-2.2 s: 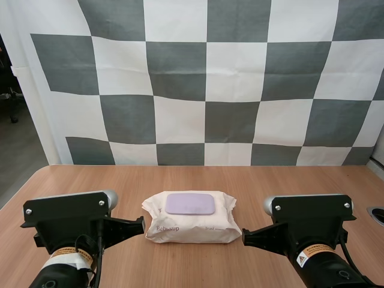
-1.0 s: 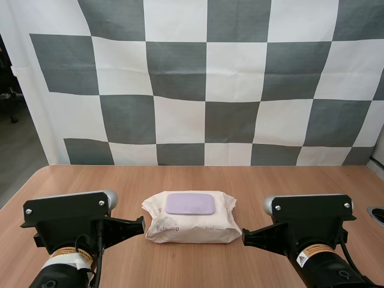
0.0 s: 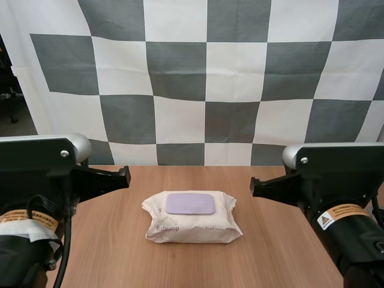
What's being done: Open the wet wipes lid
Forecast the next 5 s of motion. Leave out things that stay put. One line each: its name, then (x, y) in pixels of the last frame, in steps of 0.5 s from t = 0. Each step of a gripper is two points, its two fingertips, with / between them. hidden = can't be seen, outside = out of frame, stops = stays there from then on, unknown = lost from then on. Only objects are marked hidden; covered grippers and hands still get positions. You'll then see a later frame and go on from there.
robot's left gripper: (86, 143)/(86, 143) (74, 145)/(74, 145) (83, 125)/(86, 126) (53, 127)/(92, 152) (99, 147)/(130, 168) (128, 181)/(151, 202) (128, 181)/(148, 205) (140, 196)/(160, 215) (143, 202)/(154, 221) (167, 208)/(174, 230) (158, 205)/(166, 228)
robot's right gripper: (292, 157)/(292, 157) (312, 106)/(312, 106) (293, 113)/(293, 113) (264, 122)/(300, 112) (260, 142)/(291, 125) (257, 146)/(286, 128) (250, 135)/(280, 119) (251, 138)/(280, 121) (250, 139)/(280, 122) (250, 141)/(280, 124) (250, 143)/(279, 126)

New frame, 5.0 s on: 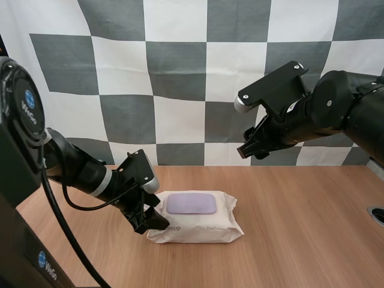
wet wipes pack with purple lid: (193, 217) (194, 218) (198, 219) stops
robot's left gripper: (158, 205)/(166, 228) (160, 222)/(168, 241) (168, 226)/(171, 233) (172, 228)/(174, 231) (173, 227)/(174, 231) (173, 228)/(174, 231) (171, 229)/(173, 231) (171, 231)/(171, 233) stops
robot's right gripper: (250, 143)/(279, 126) (250, 144)/(279, 127) (231, 159)/(257, 141) (207, 200)/(219, 172) (201, 224)/(206, 193) (199, 221)/(204, 192) (197, 213)/(201, 192) (197, 213)/(198, 203) (198, 211)/(198, 209) (189, 186)/(189, 186) (192, 198)/(193, 194)

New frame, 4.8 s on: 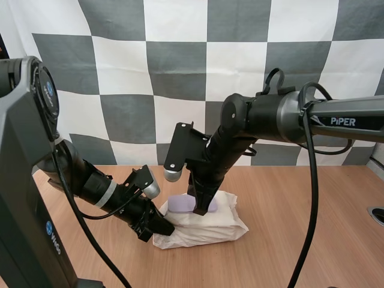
robot's left gripper: (170, 233)/(171, 235) (170, 233)/(171, 235) (171, 233)/(171, 235) (172, 233)/(172, 234) (171, 235)/(171, 236) (172, 236)/(172, 237) (172, 237)/(172, 238) (172, 234)/(173, 235) (173, 233)/(173, 234) (172, 233)/(174, 239) (164, 212)/(169, 231)
robot's right gripper: (191, 191)/(191, 191) (194, 215)/(198, 193) (191, 214)/(195, 193) (193, 205)/(193, 204) (188, 186)/(188, 186) (187, 182)/(187, 181) (188, 187)/(189, 186) (188, 196)/(188, 196) (189, 190)/(189, 190) (205, 167)/(205, 167) (231, 156)/(231, 156)

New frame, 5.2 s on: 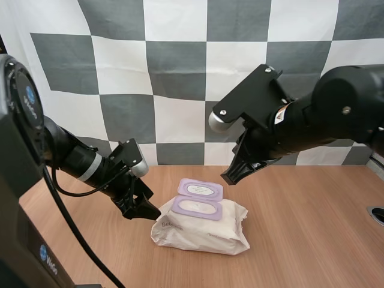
robot's left gripper: (152, 197)/(159, 217) (152, 161)/(158, 173) (175, 130)/(175, 130) (209, 132)/(209, 132) (161, 100)/(162, 100) (127, 100)/(127, 101) (103, 166)/(103, 166) (108, 190)/(108, 190) (110, 204)/(110, 204) (109, 202)/(109, 202) unknown
robot's right gripper: (238, 151)/(238, 151) (241, 130)/(241, 130) (271, 118)/(271, 118) (294, 118)/(294, 118) (301, 127)/(301, 127) (298, 151)/(298, 151) (279, 171)/(279, 171) (282, 184)/(282, 184) (280, 216)/(280, 216) (280, 216)/(280, 216) unknown

